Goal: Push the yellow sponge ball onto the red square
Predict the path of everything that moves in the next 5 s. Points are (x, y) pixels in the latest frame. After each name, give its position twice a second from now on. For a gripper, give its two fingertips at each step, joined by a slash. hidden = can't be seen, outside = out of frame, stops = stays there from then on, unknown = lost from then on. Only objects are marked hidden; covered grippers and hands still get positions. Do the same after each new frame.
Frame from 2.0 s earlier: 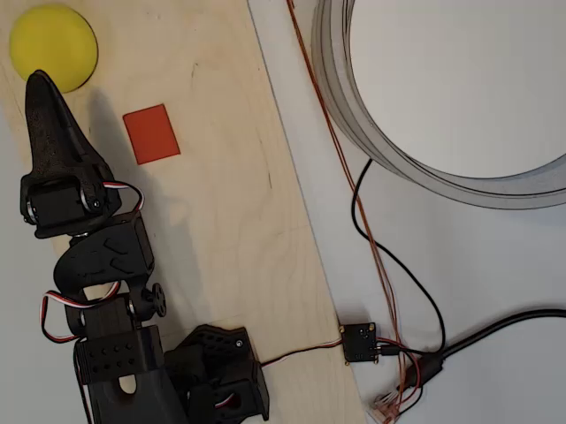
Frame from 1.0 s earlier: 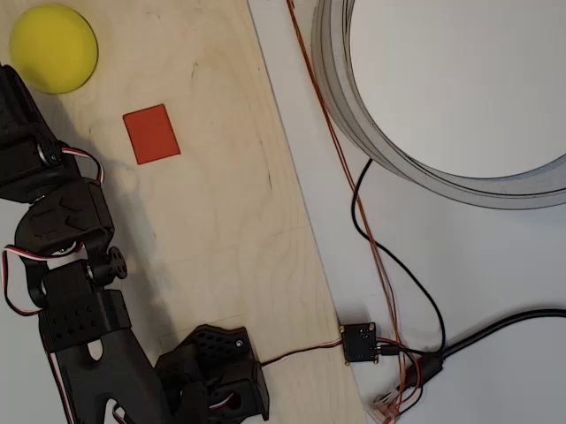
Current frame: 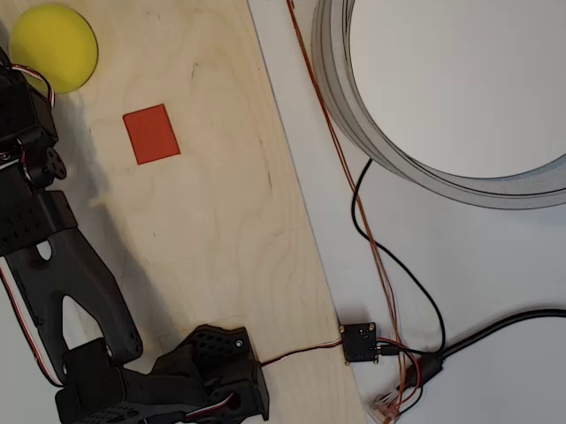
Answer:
yellow sponge ball: (54, 48) (54, 48) (54, 48) (60, 60) (69, 84) (77, 105) (87, 130) (93, 145) (95, 150) stops
gripper: outside outside outside (37, 11)/outside (52, 41)/(50, 10) (61, 60)/(60, 30) (74, 92)/(74, 63) (80, 109)/(79, 81) (51, 87)/(41, 60) (2, 98)/outside (27, 131)/(21, 104)

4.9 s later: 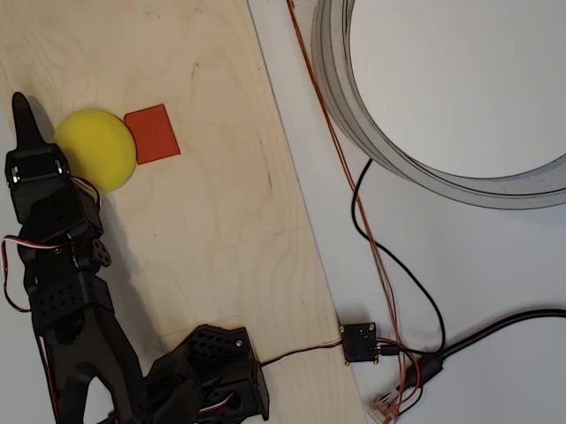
yellow sponge ball: (95, 150) (95, 150) (95, 150) (95, 150) (96, 149) (99, 144) (101, 140) (104, 136) (109, 138) (109, 143) (105, 146)
gripper: (23, 125)/(18, 98) (31, 141)/(26, 115) (41, 151)/(36, 126) (58, 143)/(53, 118) (76, 138)/(71, 114) (86, 135)/(77, 114) (106, 125)/(98, 103) (118, 113)/(110, 93) (140, 108)/(130, 89) (135, 117)/(124, 101) (91, 136)/(83, 119)

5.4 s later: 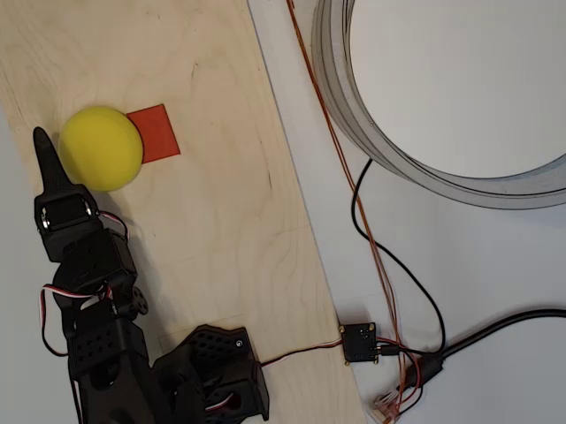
yellow sponge ball: (101, 148) (101, 148) (108, 145) (122, 140) (134, 137) (142, 135) (149, 132) stops
gripper: (48, 148)/(43, 129) (48, 138)/(44, 117) (51, 131)/(47, 110) (69, 119)/(64, 100) (80, 114)/(75, 96) (88, 109)/(83, 92) (99, 108)/(94, 91) (92, 115)/(89, 98) (47, 80)/(33, 78) outside (10, 60)/(9, 60)

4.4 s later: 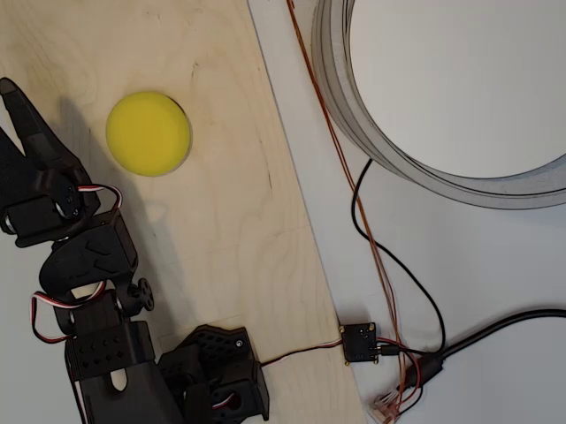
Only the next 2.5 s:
gripper: outside (10, 59)/(5, 61) (2, 62)/outside (19, 55)/(17, 55) (4, 62)/outside (5, 57)/(5, 57)

